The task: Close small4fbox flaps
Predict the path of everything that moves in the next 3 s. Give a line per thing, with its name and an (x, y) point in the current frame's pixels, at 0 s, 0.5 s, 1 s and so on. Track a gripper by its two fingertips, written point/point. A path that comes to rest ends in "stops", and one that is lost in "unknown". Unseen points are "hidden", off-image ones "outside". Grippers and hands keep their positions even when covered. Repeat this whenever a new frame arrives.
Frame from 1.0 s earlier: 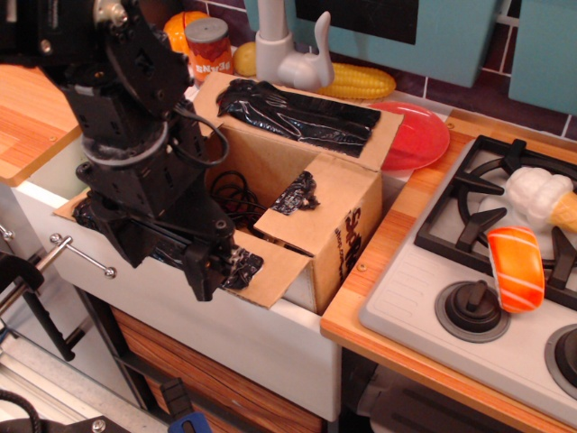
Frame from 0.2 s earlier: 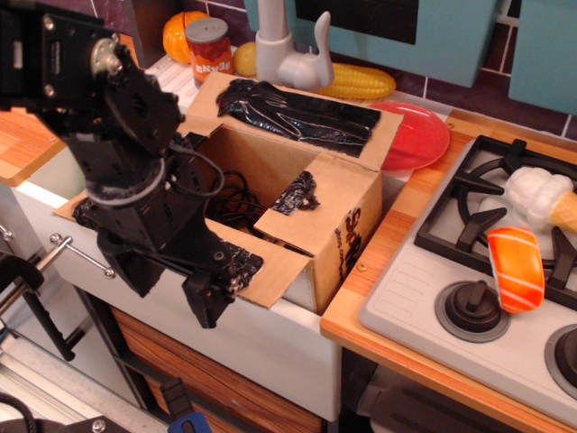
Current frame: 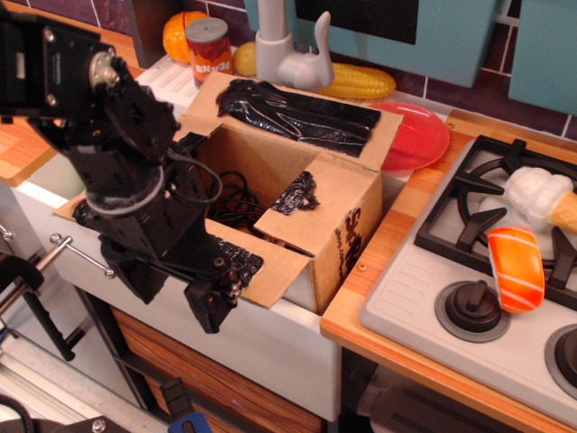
black robot gripper: (148, 303)/(212, 332) (150, 316)/(211, 343) (155, 321)/(214, 349) (168, 305)/(223, 334) (186, 253)/(244, 285) (209, 223)/(263, 255) (233, 194)/(281, 226)

